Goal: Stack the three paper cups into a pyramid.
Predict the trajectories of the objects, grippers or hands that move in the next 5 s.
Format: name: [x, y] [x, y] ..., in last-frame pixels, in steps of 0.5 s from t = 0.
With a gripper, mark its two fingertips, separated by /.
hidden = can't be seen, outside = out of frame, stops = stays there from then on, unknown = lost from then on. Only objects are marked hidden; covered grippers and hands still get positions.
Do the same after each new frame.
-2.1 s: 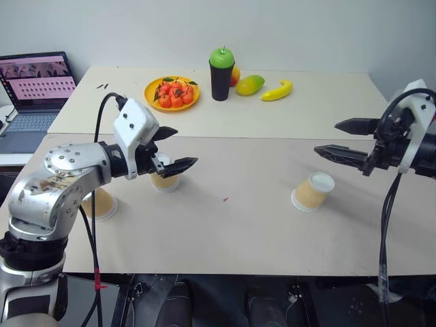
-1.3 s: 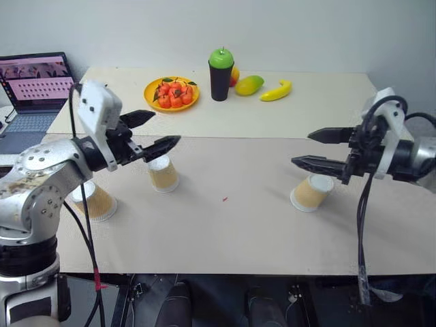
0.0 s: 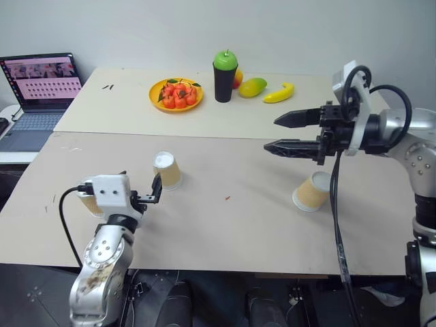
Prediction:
tan ribbed paper cup: [165, 172] [168, 168] [167, 163] [174, 160] [183, 155] [212, 167] [240, 184] [250, 192] [249, 193] stops
left gripper: [125, 171]/[159, 172] [142, 163]/[172, 166] [149, 155]/[179, 158] [159, 150]/[187, 154] [168, 148]/[193, 151] [202, 156]/[222, 166] [235, 167]/[248, 186] [251, 168]/[261, 192] [256, 156]/[266, 182] [262, 143]/[270, 173] [206, 87]/[231, 109]
right gripper: [273, 122]/[264, 146] [281, 116]/[268, 142] [282, 111]/[268, 138] [283, 110]/[268, 136] [284, 110]/[268, 135] [286, 114]/[270, 140] [288, 120]/[272, 147] [298, 135]/[282, 161] [311, 144]/[298, 171] [325, 154]/[314, 182] [312, 135]/[304, 164]

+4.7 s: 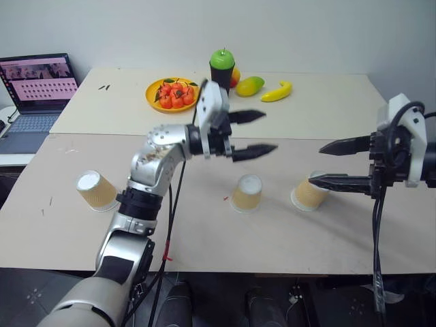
tan ribbed paper cup: [99, 190] hidden hidden [99, 190] [99, 190] [101, 190] [119, 160] [171, 162] [208, 183] [217, 192] [219, 198]
left gripper: [266, 114]/[278, 146] [166, 69]/[200, 84] [102, 109]/[143, 114] [64, 151]/[108, 147] [67, 180]/[104, 172] [75, 177]/[107, 172] [103, 143]/[131, 145] [167, 142]/[187, 155] [212, 161]/[225, 181] [224, 168]/[235, 191] [228, 171]/[238, 197]
right gripper: [318, 151]/[308, 180] [308, 124]/[302, 154] [287, 118]/[286, 146] [271, 115]/[273, 142] [266, 113]/[268, 140] [271, 109]/[272, 137] [281, 109]/[282, 138] [298, 115]/[296, 144] [316, 122]/[309, 152] [323, 123]/[314, 152] [326, 121]/[315, 149]

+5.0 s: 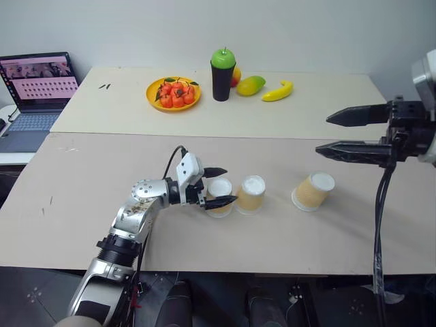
tan ribbed paper cup: [313, 192] [313, 192] [313, 192] [311, 191] [309, 190] [309, 190] [311, 191] [312, 191] [311, 191] [308, 170] [277, 163]
left gripper: [228, 171]/[238, 197] [218, 112]/[236, 136] [188, 89]/[204, 115] [199, 97]/[213, 123] [201, 100]/[216, 126] [196, 100]/[213, 125] [194, 100]/[212, 125] [194, 101]/[212, 125] [194, 102]/[212, 126] [190, 134]/[204, 161] [190, 164]/[201, 193]
right gripper: [326, 121]/[315, 149] [320, 117]/[311, 145] [335, 153]/[324, 176] [338, 165]/[320, 183] [331, 169]/[312, 184] [327, 168]/[309, 182] [327, 164]/[309, 179] [327, 166]/[308, 181] [323, 173]/[305, 188] [320, 152]/[301, 169] [287, 140]/[271, 163]

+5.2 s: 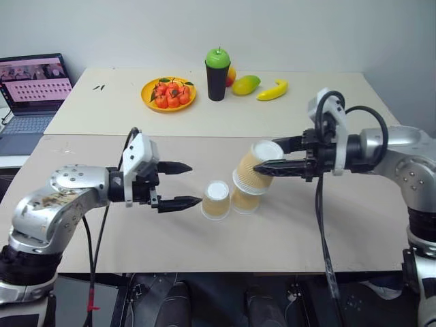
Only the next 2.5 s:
tan ribbed paper cup: [258, 168] [246, 166] [240, 166] [236, 173] stops
left gripper: [193, 169]/[203, 200] [194, 168]/[206, 197] [195, 168]/[207, 197] [196, 165]/[208, 194] [194, 161]/[207, 190] [192, 159]/[205, 187]
right gripper: [267, 143]/[253, 168] [255, 140]/[241, 166] [248, 142]/[234, 168] [243, 149]/[230, 175] [244, 151]/[229, 181] [238, 146]/[228, 172]

